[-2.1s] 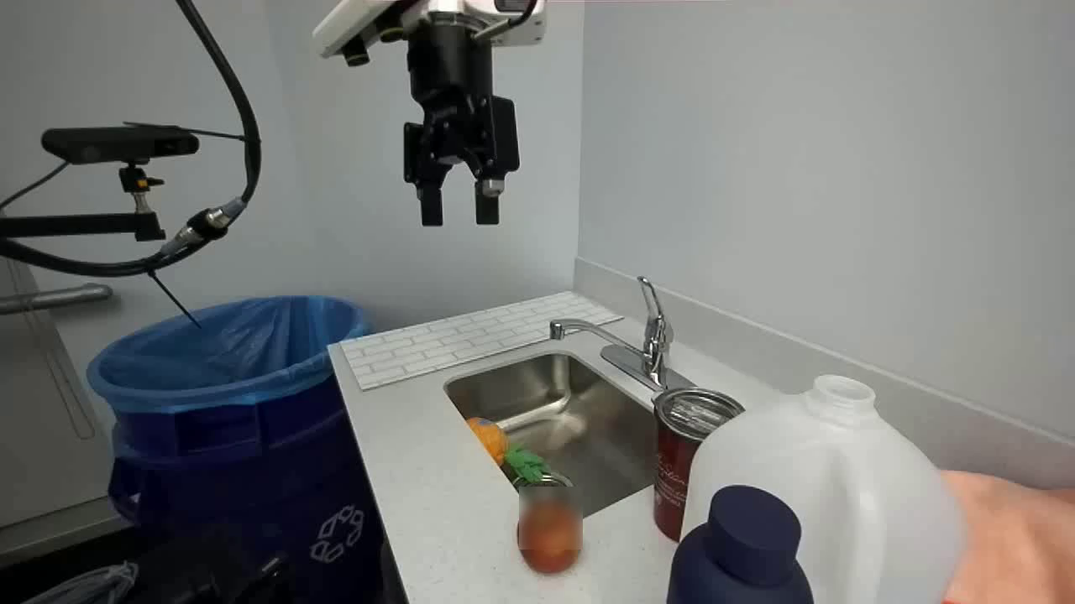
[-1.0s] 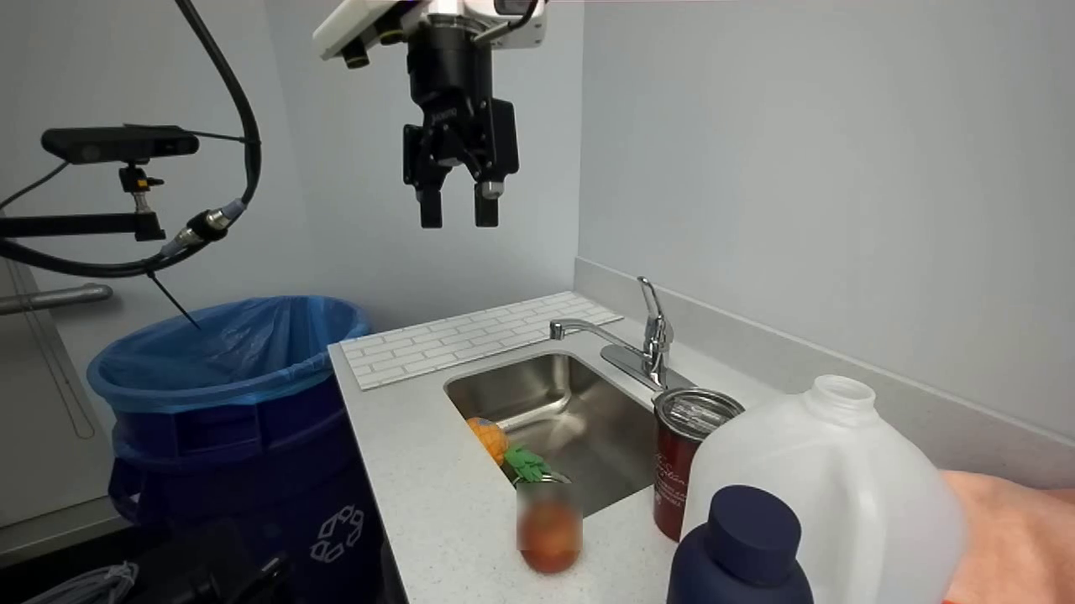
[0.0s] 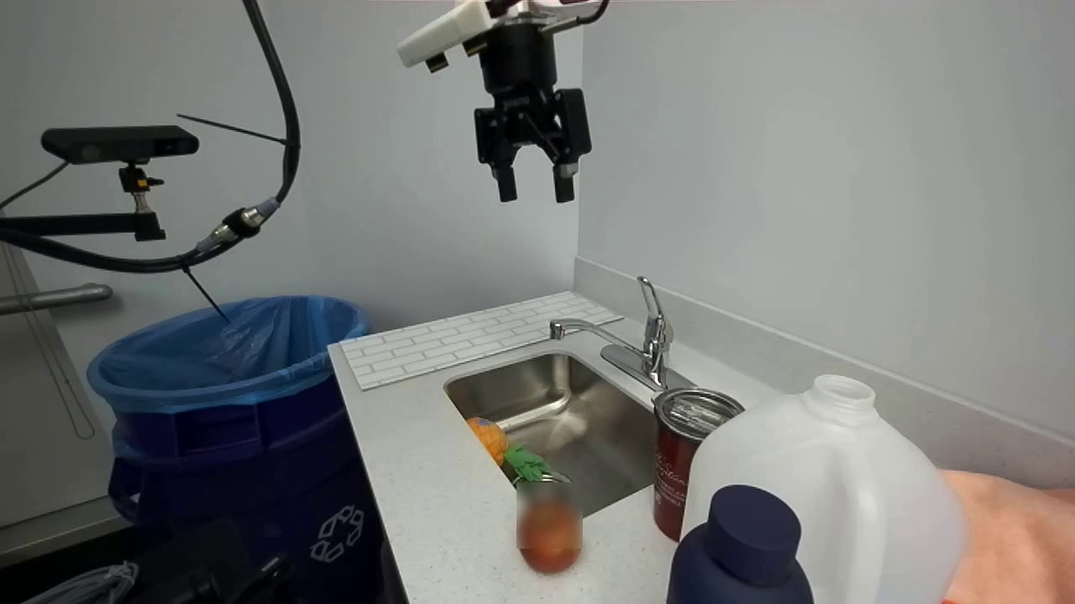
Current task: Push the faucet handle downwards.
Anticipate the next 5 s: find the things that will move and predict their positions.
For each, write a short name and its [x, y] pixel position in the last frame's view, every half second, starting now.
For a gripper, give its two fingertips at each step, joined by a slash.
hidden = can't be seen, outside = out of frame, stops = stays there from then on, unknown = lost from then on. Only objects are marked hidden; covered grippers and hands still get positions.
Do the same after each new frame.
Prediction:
gripper: [563, 202]/[511, 202] [621, 205]/[572, 202] [652, 225]/[609, 217] [674, 248]/[633, 240] [674, 249]/[633, 241] [700, 293]/[658, 282] [707, 291]/[665, 280] [701, 307]/[660, 295] [693, 324]/[651, 312] [681, 349]/[640, 335] [676, 352]/[635, 338]

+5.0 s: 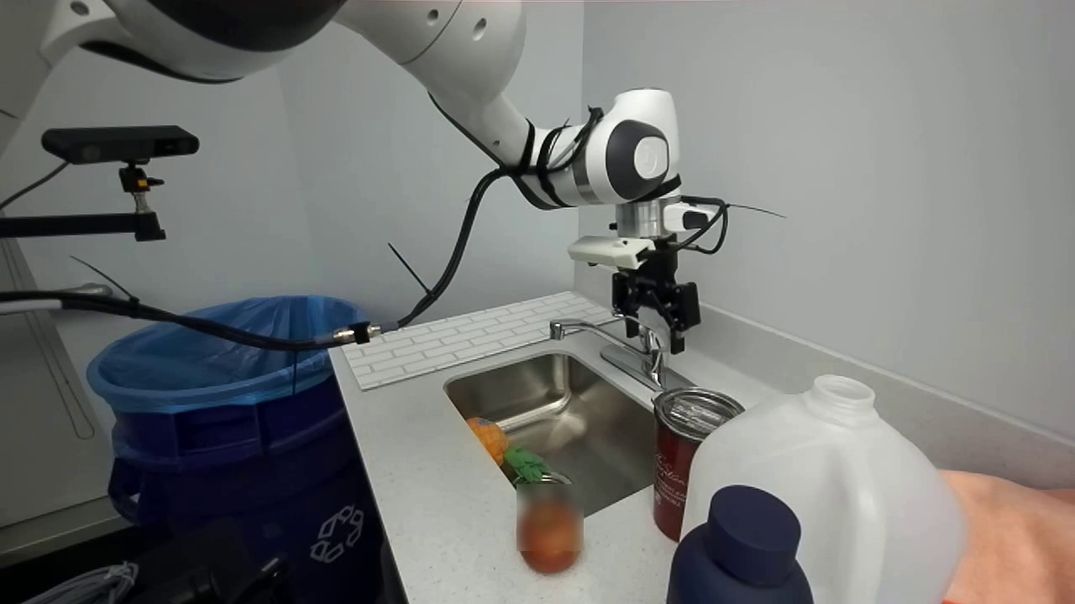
gripper: [676, 352]/[635, 338] [680, 340]/[639, 324] [692, 316]/[651, 301] [683, 293]/[641, 279] [629, 292]/[589, 276] [587, 286]/[548, 270] [563, 270]/[524, 255] [551, 268]/[514, 252] stops

